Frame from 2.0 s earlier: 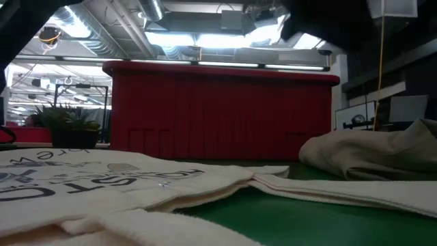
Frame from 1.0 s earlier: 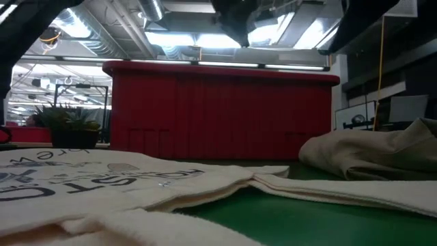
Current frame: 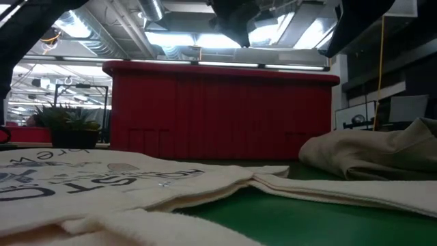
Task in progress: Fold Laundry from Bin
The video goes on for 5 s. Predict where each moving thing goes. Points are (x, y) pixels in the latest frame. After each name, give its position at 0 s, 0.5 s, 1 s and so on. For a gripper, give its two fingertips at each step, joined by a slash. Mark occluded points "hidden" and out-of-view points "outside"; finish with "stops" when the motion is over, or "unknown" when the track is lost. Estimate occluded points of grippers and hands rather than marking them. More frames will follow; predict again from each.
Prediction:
light blue denim shorts: hidden hidden hidden hidden hidden hidden (237, 92) (241, 72) (243, 65) stops
left gripper: (242, 47)/(249, 46) (234, 54)/(240, 53) (226, 63)/(233, 63) (219, 78)/(228, 77) (212, 93)/(223, 92) (222, 73)/(229, 71) (235, 44)/(240, 42) (252, 16)/(257, 14) (258, 7)/(262, 5) stops
right gripper: (321, 53)/(330, 58) (321, 53)/(331, 58) (321, 53)/(331, 58) (321, 53)/(331, 58) (321, 53)/(331, 58) (322, 36)/(329, 39) outside (315, 19)/(320, 23) (315, 37)/(321, 38) (305, 36)/(312, 38) (292, 29)/(300, 33)

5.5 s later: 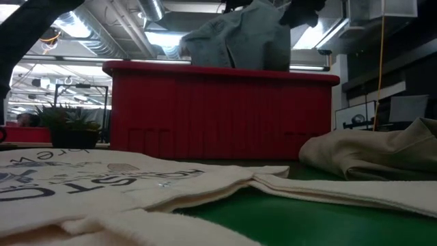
light blue denim shorts: (240, 64) (239, 64) (239, 61) (246, 53) (250, 53) (253, 52) (254, 52) (255, 52) (254, 52) (252, 46) (257, 34)
left gripper: (256, 6)/(261, 4) (255, 6)/(260, 4) (244, 4)/(250, 1) outside outside (208, 18)/(214, 16) (212, 33)/(219, 32) (215, 54)/(227, 49) (218, 54)/(227, 51) (217, 34)/(223, 31) outside
right gripper: (279, 23)/(288, 28) (273, 28)/(277, 30) (268, 10)/(272, 12) outside outside outside outside outside outside outside outside

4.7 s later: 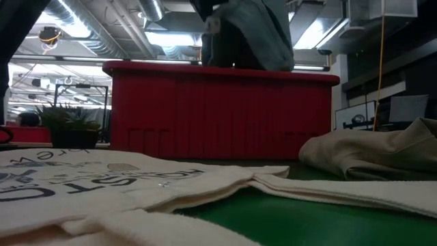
light blue denim shorts: (251, 42) (262, 29) (273, 23) (276, 21) (224, 41) (171, 61) (147, 77) (130, 91) (123, 97) stops
cream printed tote bag: (116, 191) (116, 191) (116, 191) (116, 191) (116, 191) (116, 191) (110, 192) (102, 193) stops
left gripper: (216, 22)/(221, 19) outside outside outside outside outside outside (17, 58)/(22, 55) (16, 61)/(23, 55) (13, 66)/(25, 55) (12, 69)/(26, 56)

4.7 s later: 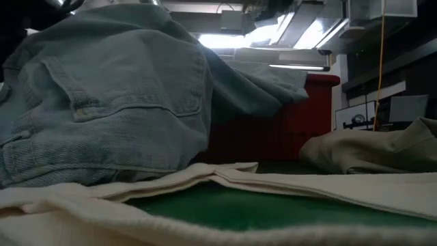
light blue denim shorts: (123, 98) (123, 98) (123, 98) (123, 98) (123, 98) (123, 98) (130, 93) (137, 94) (140, 99) stops
left gripper: (12, 68)/(26, 55) (12, 70)/(26, 57) (12, 72)/(26, 58) (12, 72)/(26, 58) (12, 72)/(26, 58) (12, 72)/(26, 58) (8, 82)/(19, 74) (3, 88)/(11, 86) (3, 89)/(11, 89) stops
right gripper: outside outside (343, 93)/(354, 90) (331, 113)/(338, 110) (307, 113)/(317, 111) (288, 85)/(296, 87) (251, 26)/(257, 29) (225, 10)/(229, 13) (217, 37)/(221, 42) (224, 44)/(228, 51) (253, 50)/(257, 56)

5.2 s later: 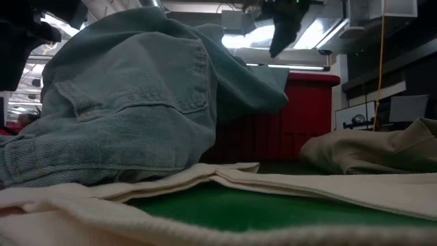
light blue denim shorts: (141, 100) (141, 100) (141, 100) (141, 100) (143, 100) (152, 94) (158, 92) (158, 92) (157, 93) (155, 89) (147, 81)
cream printed tote bag: (99, 193) (99, 193) (99, 193) (99, 193) (99, 193) (99, 193) (99, 193) (101, 193) (111, 193) (117, 193) (123, 193)
left gripper: (7, 91)/(16, 90) (8, 91)/(18, 90) (8, 91)/(18, 90) (8, 91)/(18, 90) (1, 61)/(10, 61) (60, 26)/(72, 25) (55, 64)/(66, 62) outside (1, 171)/(10, 163) (6, 120)/(14, 115) (1, 41)/(8, 38)
right gripper: (270, 53)/(274, 58) (274, 78)/(284, 78) (276, 81)/(286, 81) (281, 79)/(285, 79) (279, 48)/(285, 48) outside outside outside outside outside outside

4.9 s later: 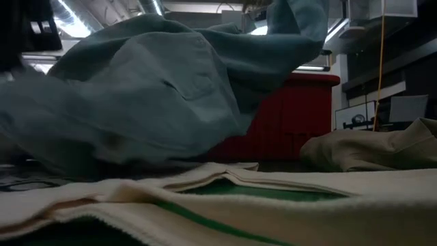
light blue denim shorts: (154, 85) (150, 68) (208, 96) (215, 109) stops
cream printed tote bag: (123, 193) (123, 193) (102, 200) stops

